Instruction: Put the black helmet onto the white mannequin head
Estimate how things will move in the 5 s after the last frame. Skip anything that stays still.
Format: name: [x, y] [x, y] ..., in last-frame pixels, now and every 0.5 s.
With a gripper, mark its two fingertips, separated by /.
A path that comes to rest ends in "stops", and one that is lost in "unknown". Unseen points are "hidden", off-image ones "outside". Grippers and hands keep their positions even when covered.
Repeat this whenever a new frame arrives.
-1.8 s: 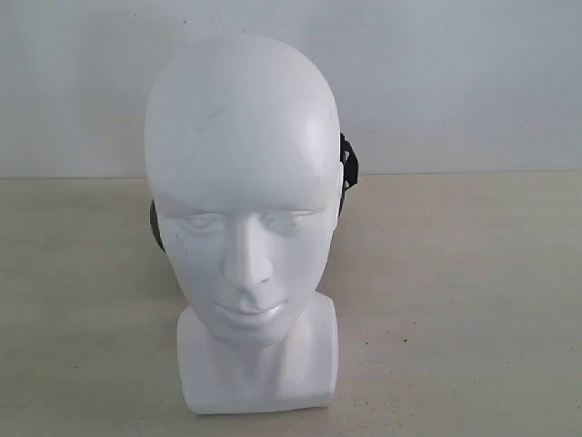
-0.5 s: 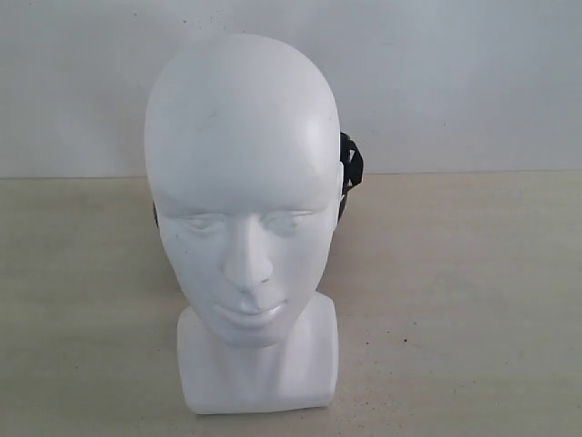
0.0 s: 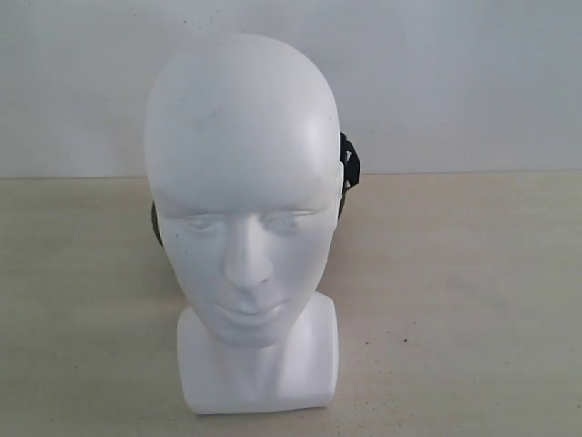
black helmet with visor: [254, 200] [260, 200] [257, 200] [264, 199] [286, 195] [309, 191] [383, 208] [420, 220] [462, 243] [482, 273] [488, 293]
black robot gripper: outside [450, 111]/[453, 95] [381, 141]/[384, 125] [346, 157]/[348, 142] [362, 154]/[365, 140] [378, 151]/[381, 137] [448, 181]/[451, 169] [513, 210]/[515, 196] outside outside outside

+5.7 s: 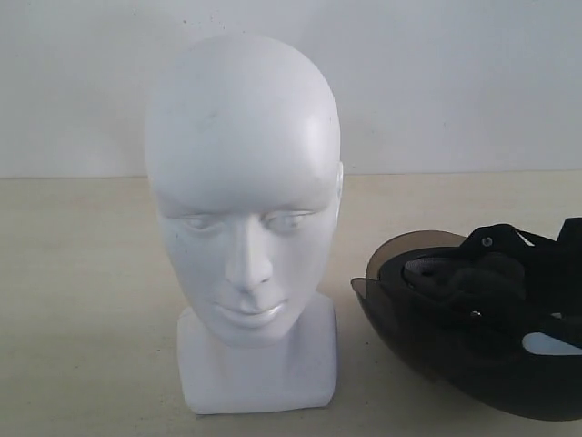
black helmet with visor: [495, 317] [495, 319] [495, 321] [529, 335] [504, 328] [523, 334] [534, 336] [527, 337] [531, 335] [520, 331] [534, 333]

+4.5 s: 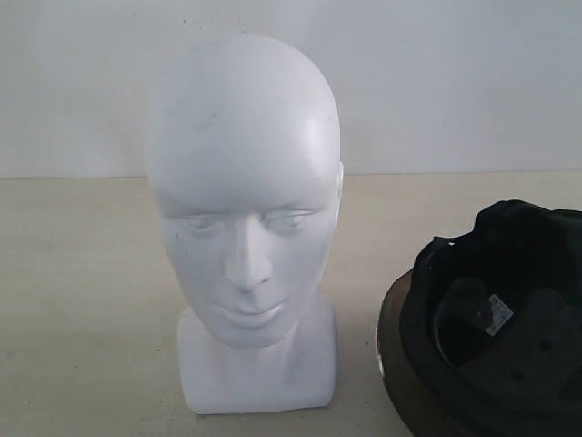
black helmet with visor: [520, 331] [534, 333] [543, 333] [548, 332] [553, 330] [547, 333] [537, 330] [534, 329] [532, 328] [536, 326] [537, 316]
black robot gripper: outside outside outside outside outside [509, 332]/[514, 296] [457, 328]/[468, 296] [440, 321]/[459, 298] [423, 314]/[450, 300] [427, 309]/[448, 299] [430, 290]/[447, 282]

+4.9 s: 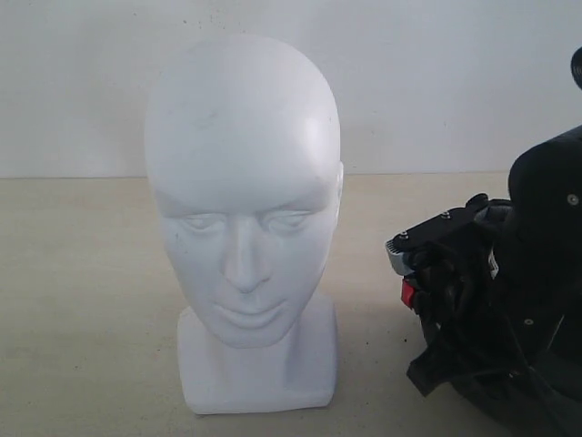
black helmet with visor: [538, 320] [534, 300] [548, 205] [567, 91] [580, 0] hidden [580, 27] [563, 27] [483, 5] [340, 0] hidden
black robot gripper: [429, 300]/[447, 291] [431, 250]/[447, 243] [455, 132]/[473, 123] outside outside outside outside outside outside outside outside

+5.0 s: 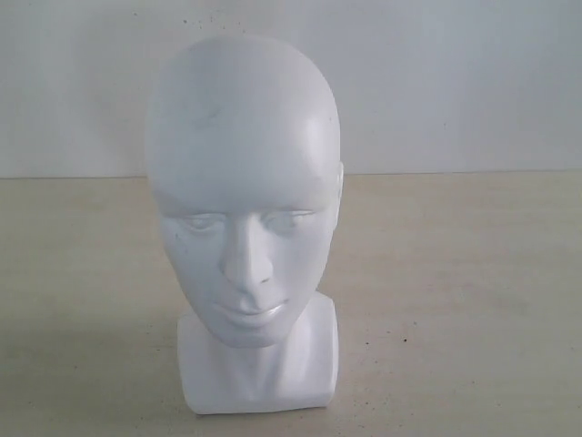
black helmet with visor: hidden [136, 0] [111, 0] [105, 0] [111, 0] [125, 0] [138, 9] [143, 11] [155, 15] [177, 29] [204, 44]
black robot gripper: outside outside outside outside outside [305, 0]/[314, 0] [296, 0]/[308, 0] [293, 0]/[307, 0] [304, 0]/[318, 0] [325, 0]/[339, 0] [364, 4]/[378, 0]

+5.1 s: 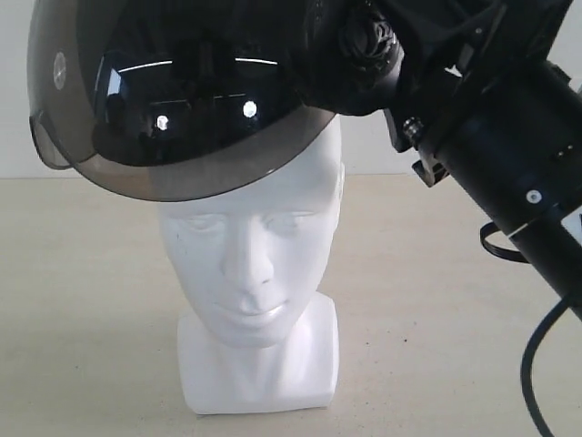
black helmet with visor: [209, 47] [198, 105] [195, 127] stops
black robot gripper: [373, 5]/[387, 0] [389, 46]/[414, 29] [445, 37]/[472, 25] [525, 6]/[552, 4] [438, 0]/[462, 0] outside outside [393, 6]/[421, 12] [356, 36]/[409, 74] [322, 71]/[390, 130] [326, 62]/[390, 115]

